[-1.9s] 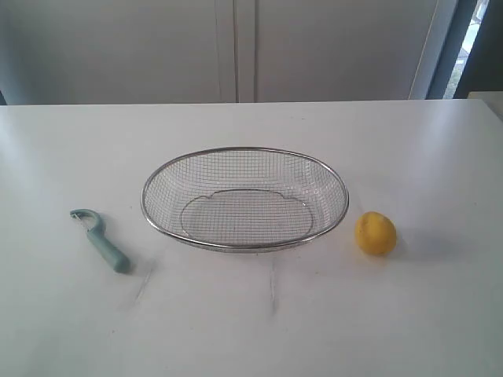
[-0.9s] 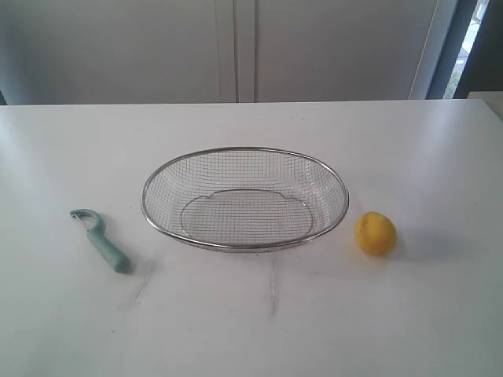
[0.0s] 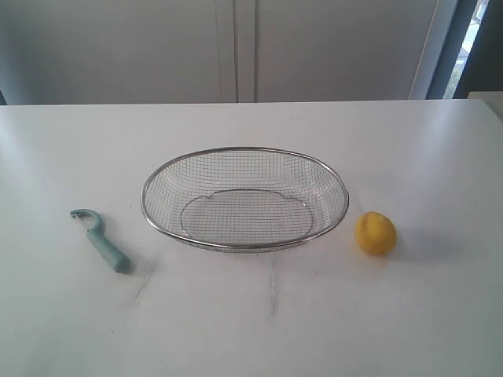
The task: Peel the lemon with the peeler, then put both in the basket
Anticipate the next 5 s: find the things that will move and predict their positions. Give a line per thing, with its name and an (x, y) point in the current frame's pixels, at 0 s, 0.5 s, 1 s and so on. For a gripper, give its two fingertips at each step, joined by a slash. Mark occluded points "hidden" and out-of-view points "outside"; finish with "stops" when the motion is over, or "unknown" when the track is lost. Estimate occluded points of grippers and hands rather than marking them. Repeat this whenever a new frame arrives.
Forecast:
robot's right gripper: outside outside outside outside outside outside outside (501, 176)/(501, 176) (394, 109)/(394, 109) (188, 96)/(188, 96) (76, 197)/(76, 197)

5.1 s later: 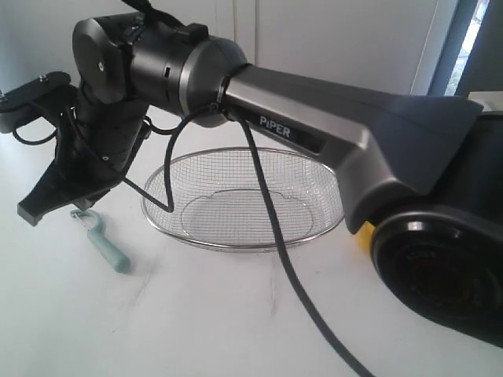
teal peeler: (101, 240) (101, 240) (101, 240) (101, 240) (101, 240) (100, 240) (100, 240) (60, 153) (57, 80) (122, 17) (263, 0)
robot's right gripper: (80, 206)/(80, 205) (80, 224)/(96, 209) (74, 236)/(107, 203) (83, 254)/(114, 221) (85, 258)/(117, 227) (89, 267)/(121, 237) (100, 257)/(115, 245) (63, 173)/(82, 161) (64, 102)/(86, 89) (130, 39)/(152, 23) outside

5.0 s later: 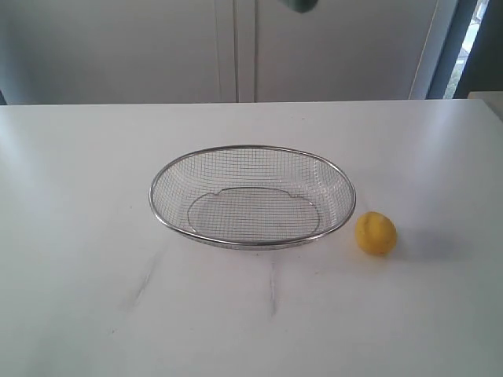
teal peeler: (263, 0) (374, 68) (414, 165) (418, 157) (420, 152) stops
robot's right gripper: outside (385, 96)/(408, 81) (411, 200)/(431, 186) (419, 177)/(441, 163) stops

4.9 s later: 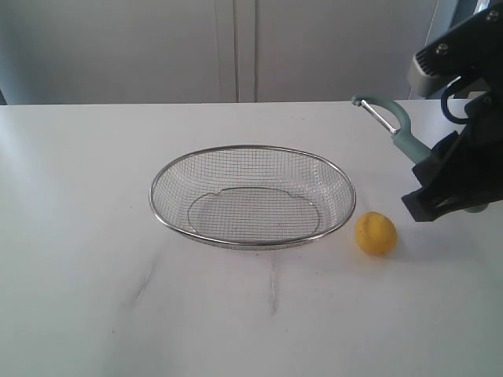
teal peeler: (420, 152) (420, 152) (420, 152) (420, 152) (420, 152) (424, 154) (434, 159) (466, 145) (501, 126) stops
robot's left gripper: outside (64, 142)/(66, 142) (195, 202)/(197, 204) (301, 245)/(304, 248) (353, 231)/(356, 234) (359, 229)/(362, 233) (354, 223)/(381, 282) (364, 222)/(390, 280) (375, 202)/(397, 260) (396, 190)/(409, 247) (382, 209)/(390, 262)
robot's right gripper: (419, 178)/(441, 164) (419, 178)/(441, 164) (419, 178)/(441, 164) (419, 178)/(441, 164) (419, 178)/(441, 164) (422, 177)/(444, 163) (437, 184)/(458, 169) (437, 184)/(459, 168) (500, 153)/outside outside outside

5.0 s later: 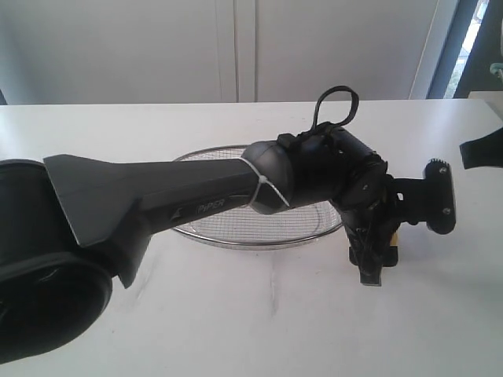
teal peeler: (501, 124) (501, 124) (501, 124) (501, 124) (501, 123) hidden hidden hidden (485, 104) (408, 129) (354, 167)
yellow lemon: (377, 233) (378, 233) (377, 233) (378, 233) (379, 233) hidden hidden (328, 203) (277, 210) (209, 236) (202, 213)
robot's left gripper: (382, 209)/(390, 262) (384, 213)/(390, 260) (380, 218)/(386, 264) (382, 216)/(389, 271) (384, 217)/(390, 264) (383, 192)/(400, 240) (373, 184)/(389, 236) (325, 179)/(338, 225) (276, 187)/(277, 238) (217, 192)/(202, 280) (196, 173)/(204, 246)
robot's right gripper: outside outside outside outside outside outside outside outside (475, 143)/outside (401, 156)/(425, 147) (349, 192)/(369, 182)

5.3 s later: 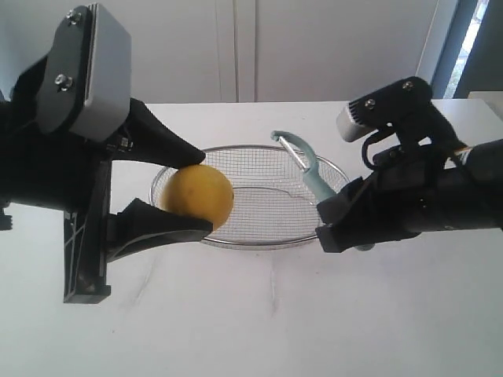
teal peeler: (322, 189) (281, 210) (248, 236) (240, 233) (242, 227) (249, 210) (265, 187) (306, 188) (321, 200) (266, 227) (238, 232)
yellow lemon: (197, 199) (193, 174) (190, 166) (185, 165) (192, 170) stops
robot's left gripper: (195, 160)/(206, 231) (189, 136)/(207, 202) (183, 132)/(204, 195) (171, 127)/(200, 182) (182, 142)/(212, 190) stops
robot's right gripper: (319, 216)/(337, 206) (280, 237)/(296, 227) (241, 262)/(258, 257) (232, 259)/(248, 254) (235, 250)/(252, 246) (242, 235)/(259, 231) (259, 196)/(277, 191) (360, 136)/(383, 131) (316, 221)/(335, 218) (251, 251)/(267, 250) (229, 245)/(244, 245)

